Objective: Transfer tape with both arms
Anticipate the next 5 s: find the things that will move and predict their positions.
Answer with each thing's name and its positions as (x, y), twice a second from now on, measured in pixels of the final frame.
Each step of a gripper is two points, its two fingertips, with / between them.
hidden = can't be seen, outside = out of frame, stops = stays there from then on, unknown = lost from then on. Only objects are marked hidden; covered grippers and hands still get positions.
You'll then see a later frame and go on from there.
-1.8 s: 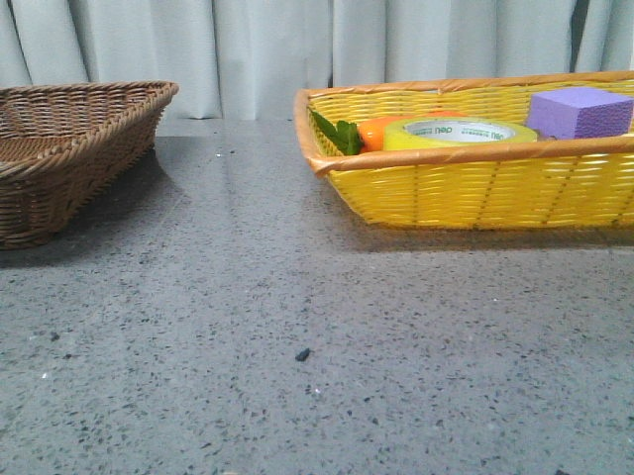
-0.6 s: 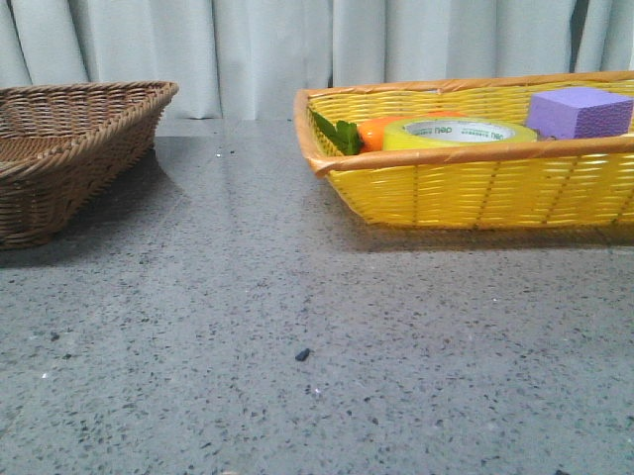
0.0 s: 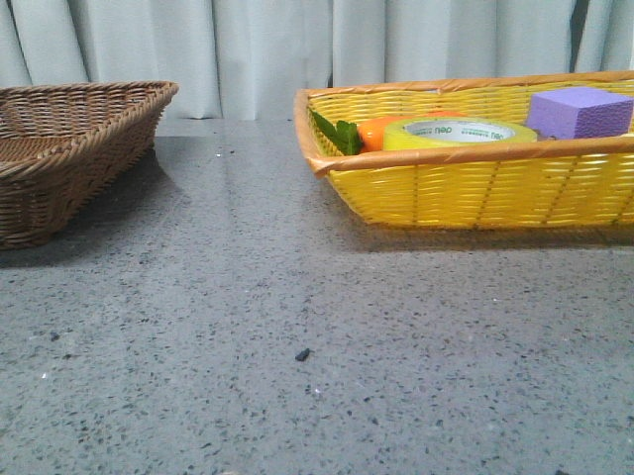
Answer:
yellow tape roll: (461, 163) (461, 163) (461, 163) (461, 163) (461, 163) (461, 163) (461, 163) (461, 163) (463, 162) (408, 106) (249, 20)
right gripper: outside outside outside outside outside outside outside (405, 93)/(473, 87) (379, 160)/(427, 150) (392, 161)/(420, 152) outside

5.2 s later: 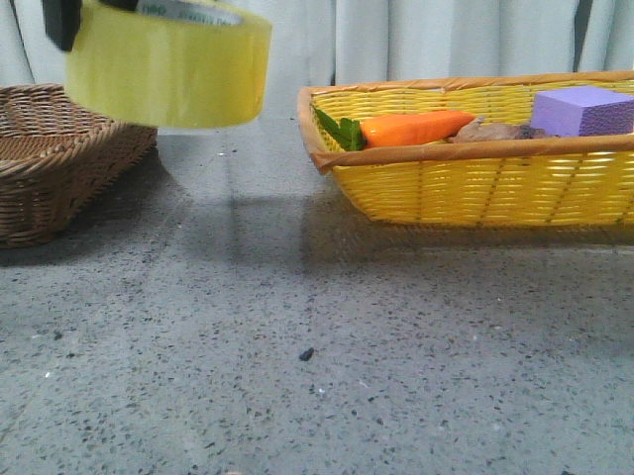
yellow tape roll: (168, 61) (213, 165) (202, 215) (184, 226) (184, 226) (184, 226) (184, 226) (184, 226) (184, 226) (198, 131) (67, 0)
left gripper: outside outside outside outside outside (199, 69)/(158, 65) (211, 109)/(171, 100) (231, 176)/(192, 158) (252, 242)/(214, 216) (275, 154)/(236, 130) (123, 9)/(99, 0)
right gripper: (64, 50)/(117, 30) (118, 176)/(161, 153) (110, 231)/(152, 206) (104, 144)/(159, 128) (123, 17)/(165, 13) outside outside outside outside outside outside

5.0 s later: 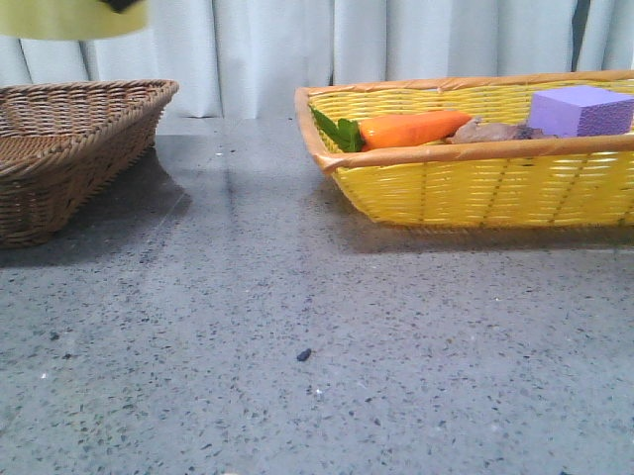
yellow tape roll: (67, 0) (0, 91) (2, 126) (4, 140) (6, 153) stops
left gripper: (123, 9)/(99, 0) (16, 107)/(0, 89) outside outside outside outside outside outside outside outside outside

